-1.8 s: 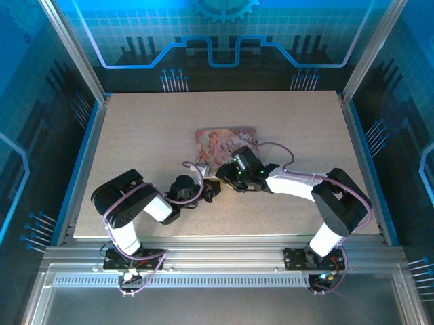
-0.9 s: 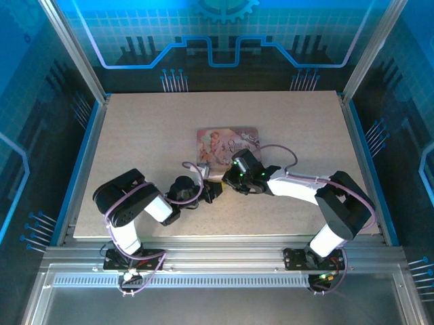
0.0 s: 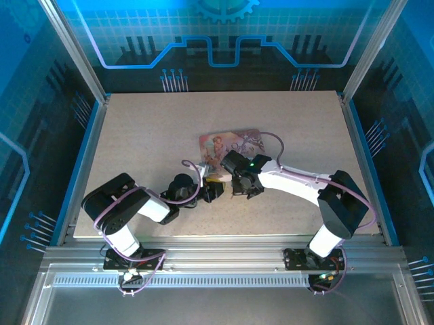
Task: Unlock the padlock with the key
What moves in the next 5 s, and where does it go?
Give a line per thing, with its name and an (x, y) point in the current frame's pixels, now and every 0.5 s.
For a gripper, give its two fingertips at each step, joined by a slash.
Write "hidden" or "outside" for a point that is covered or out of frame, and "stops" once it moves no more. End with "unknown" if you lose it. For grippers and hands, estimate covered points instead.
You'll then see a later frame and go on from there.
pink illustrated box: (233, 155) (233, 155) (233, 155) (233, 155) (236, 155) (241, 156) (242, 153) (235, 150) (237, 152) (248, 148) (249, 148)
robot's left gripper: (219, 181)/(225, 183) (218, 181)/(223, 183) (218, 181)/(223, 183) (217, 181)/(222, 183) (216, 181)/(221, 183) (215, 177)/(220, 178) (209, 173)/(214, 173) (205, 173)/(209, 173) stops
robot's right gripper: (245, 188)/(245, 188) (234, 186)/(244, 185) (236, 186)/(242, 186) (231, 185)/(235, 185) (237, 187)/(238, 188) (243, 184)/(244, 184) (248, 180)/(249, 179) (235, 176)/(236, 174) (241, 175)/(242, 174) (247, 172)/(247, 171) (246, 175)/(247, 175)

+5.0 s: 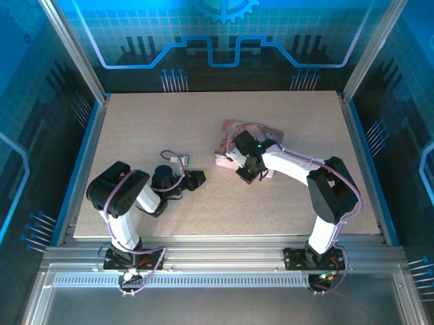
pink illustrated box: (249, 148) (251, 148) (255, 145) (246, 147) (240, 148) (234, 144) (234, 147) (231, 155) (227, 158) stops
robot's left gripper: (203, 172)/(206, 173) (203, 172)/(207, 172) (203, 173)/(206, 173) (201, 170)/(205, 171) (197, 171)/(202, 171) (188, 172)/(195, 172) (184, 167)/(191, 166) (185, 164)/(191, 162) (189, 165)/(194, 163) (190, 166)/(195, 164) (190, 169)/(195, 168)
robot's right gripper: (246, 175)/(247, 175) (249, 173)/(250, 173) (256, 164)/(256, 163) (239, 170)/(239, 169) (235, 175)/(236, 175) (230, 168)/(230, 168) (234, 172)/(234, 171) (241, 180)/(242, 179) (237, 183)/(237, 182) (234, 192)/(235, 191) (237, 187)/(237, 187)

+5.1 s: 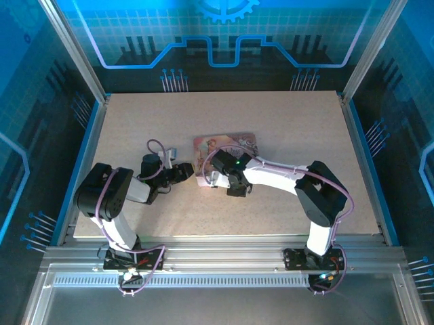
robot's left gripper: (190, 169)/(195, 168) (190, 169)/(195, 168) (190, 169)/(194, 168) (187, 168)/(192, 167) (187, 170)/(192, 169) (188, 170)/(193, 168) (188, 170)/(193, 168) (187, 176)/(191, 174) (203, 185)/(206, 183) (211, 183)/(213, 181) (213, 178)/(215, 175)
robot's right gripper: (237, 187)/(237, 186) (235, 183)/(235, 182) (233, 185)/(233, 184) (236, 176)/(236, 175) (233, 174)/(233, 173) (232, 183)/(232, 182) (231, 185)/(231, 184) (229, 185)/(229, 185) stops

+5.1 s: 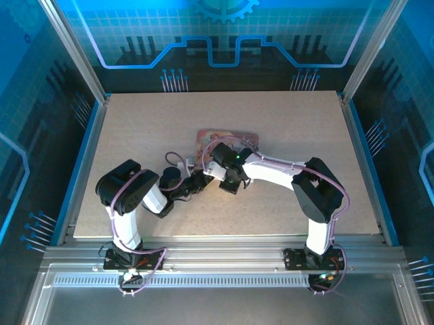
pink illustrated box: (227, 155) (229, 154) (230, 153) (233, 153) (236, 150) (236, 150) stops
robot's left gripper: (214, 177)/(216, 175) (214, 177)/(216, 174) (215, 177)/(218, 174) (217, 178)/(220, 175) (216, 178)/(219, 176) (217, 179)/(219, 177) (221, 177)/(224, 176) (210, 170)/(213, 169) (208, 171)/(212, 170) stops
robot's right gripper: (227, 185)/(228, 185) (227, 186)/(228, 184) (227, 188)/(230, 182) (226, 189)/(232, 180) (217, 189)/(234, 172) (222, 178)/(235, 168) (237, 179)/(245, 174) (229, 181)/(239, 174) (232, 180)/(241, 177) (235, 180)/(239, 179) (243, 179)/(243, 179)

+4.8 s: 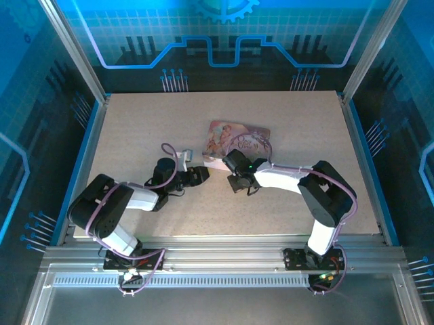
pink illustrated box: (237, 148) (238, 146) (239, 145) (238, 143) (237, 141) (237, 140) (239, 140) (241, 139) stops
robot's left gripper: (207, 171)/(211, 170) (206, 169)/(210, 169) (207, 170)/(210, 170) (207, 171)/(210, 171) (205, 169)/(209, 169) (195, 141)/(200, 139) (202, 144)/(206, 141) (207, 144)/(211, 142) (209, 148)/(212, 146) (196, 137)/(200, 135) (186, 146)/(192, 145)
robot's right gripper: (240, 180)/(240, 180) (244, 178)/(244, 178) (248, 173)/(248, 173) (247, 170)/(247, 170) (244, 169)/(244, 169) (244, 167)/(244, 167) (245, 166)/(245, 166) (245, 164)/(245, 164) (240, 160)/(240, 160) (235, 169)/(235, 169) (225, 183)/(225, 183)

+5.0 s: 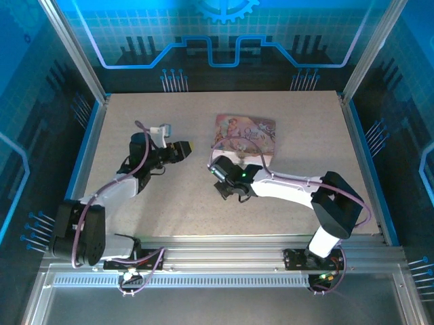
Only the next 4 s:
robot's left gripper: (186, 146)/(192, 145) (180, 157)/(188, 156) (175, 164)/(185, 162) (148, 148)/(170, 146) (133, 161)/(158, 160) (138, 157)/(161, 157) (142, 155)/(164, 155) (143, 150)/(165, 150) (143, 150)/(165, 150)
robot's right gripper: (225, 183)/(225, 183) (211, 199)/(214, 198) (212, 201)/(233, 187) (276, 146)/(304, 145) (298, 159)/(322, 164) (291, 153)/(315, 154) (284, 152)/(308, 151) stops

